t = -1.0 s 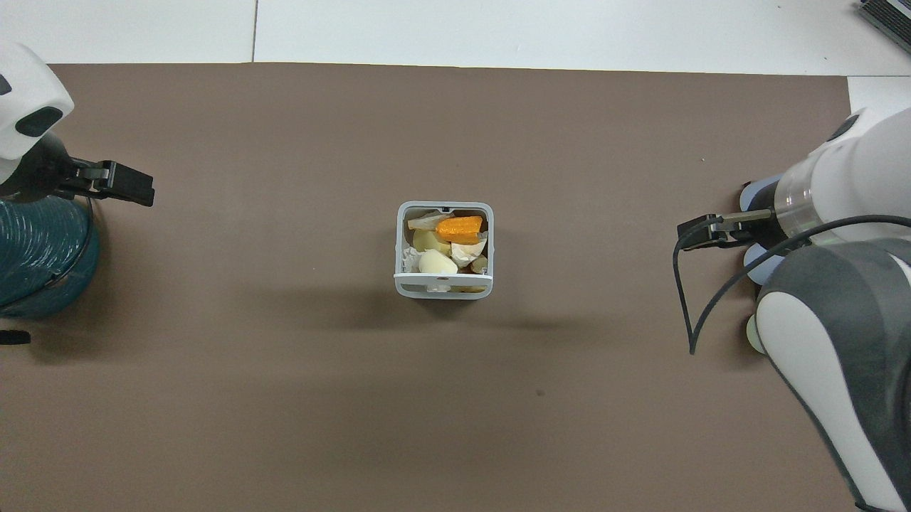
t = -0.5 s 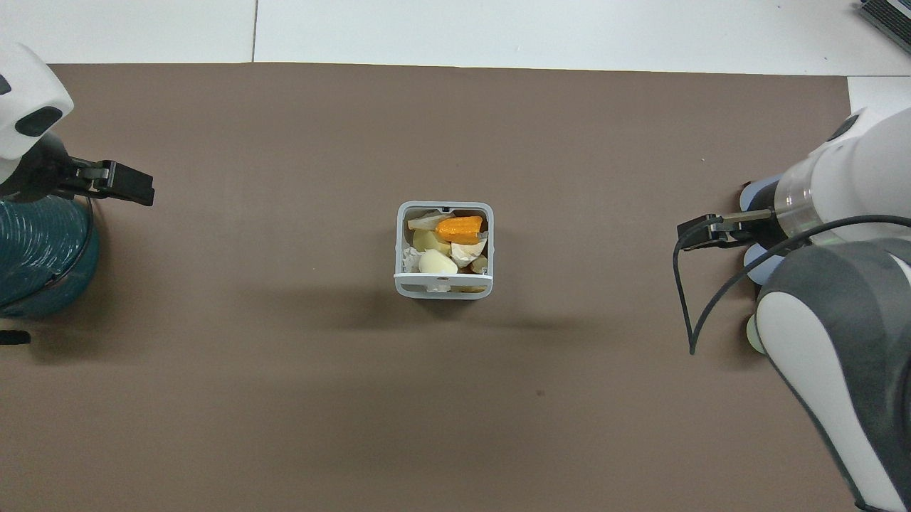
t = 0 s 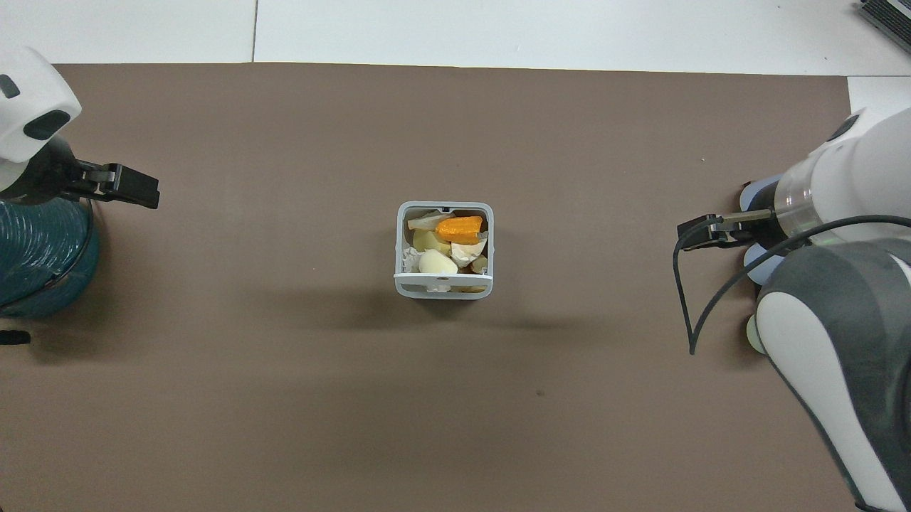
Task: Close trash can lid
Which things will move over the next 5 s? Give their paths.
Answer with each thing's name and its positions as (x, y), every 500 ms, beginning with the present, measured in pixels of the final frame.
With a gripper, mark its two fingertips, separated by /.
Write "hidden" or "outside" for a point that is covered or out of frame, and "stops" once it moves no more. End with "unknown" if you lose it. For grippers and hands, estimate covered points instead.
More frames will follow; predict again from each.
white trash can lid: (444, 284) (444, 284) (444, 284) (444, 281) (444, 264) (444, 254) stops
left gripper: (157, 202)/(158, 189) (295, 264)/(296, 250) (385, 293)/(385, 281) (431, 301)/(431, 289) (454, 277)/(454, 265) (467, 262)/(467, 250) (469, 252)/(469, 240) (467, 237)/(467, 226) (412, 212)/(412, 200) (287, 195)/(288, 177) (205, 198)/(208, 175)

